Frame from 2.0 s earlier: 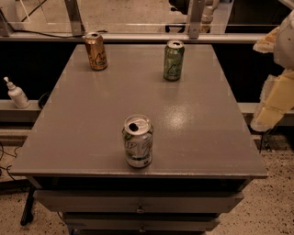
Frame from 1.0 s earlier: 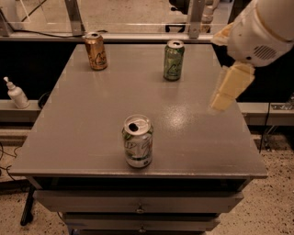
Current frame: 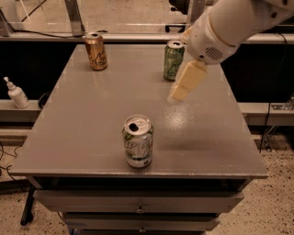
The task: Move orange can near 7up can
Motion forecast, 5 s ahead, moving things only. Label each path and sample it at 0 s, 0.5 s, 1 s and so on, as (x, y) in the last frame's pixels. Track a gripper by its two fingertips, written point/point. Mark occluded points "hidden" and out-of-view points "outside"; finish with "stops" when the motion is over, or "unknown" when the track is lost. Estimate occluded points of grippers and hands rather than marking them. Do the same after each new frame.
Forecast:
orange can: (96, 51) (96, 51) (96, 51) (96, 51) (96, 51) (96, 50) (97, 49) (101, 48) (105, 49) (117, 53) (130, 56)
robot gripper: (171, 101)/(181, 38) (135, 94)/(150, 41) (112, 87)/(130, 42) (95, 81)/(114, 41) (79, 75)/(99, 40) (81, 66)/(96, 42) (84, 56)/(93, 44) (89, 53)/(98, 43) (93, 54)/(101, 44) (105, 59)/(113, 47) (119, 63)/(127, 50)

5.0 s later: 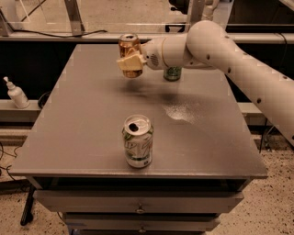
orange can: (130, 56) (148, 48) (166, 40) (184, 41) (187, 42) (209, 54) (228, 75) (227, 90) (226, 105) (222, 123) (211, 137)
robot gripper: (119, 63)/(127, 50) (136, 56)/(145, 42) (153, 49)/(163, 35) (169, 49)/(178, 36) (172, 51)/(182, 37) (193, 63)/(202, 48) (210, 85)/(219, 68) (209, 100)/(218, 82) (208, 115)/(217, 96) (204, 134)/(213, 114) (194, 150)/(203, 127)

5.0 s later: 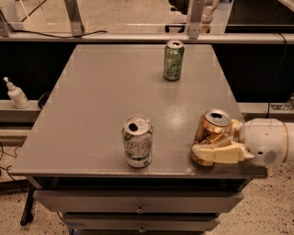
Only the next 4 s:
orange can: (211, 137) (195, 141) (186, 143) (180, 145) (174, 146) stops
robot gripper: (194, 150)/(203, 127) (178, 154)/(189, 131) (169, 158)/(180, 132) (163, 161)/(173, 130) (157, 165)/(167, 129) (159, 184)/(171, 118) (164, 186)/(174, 110) (187, 167)/(198, 91) (226, 140)/(238, 61)

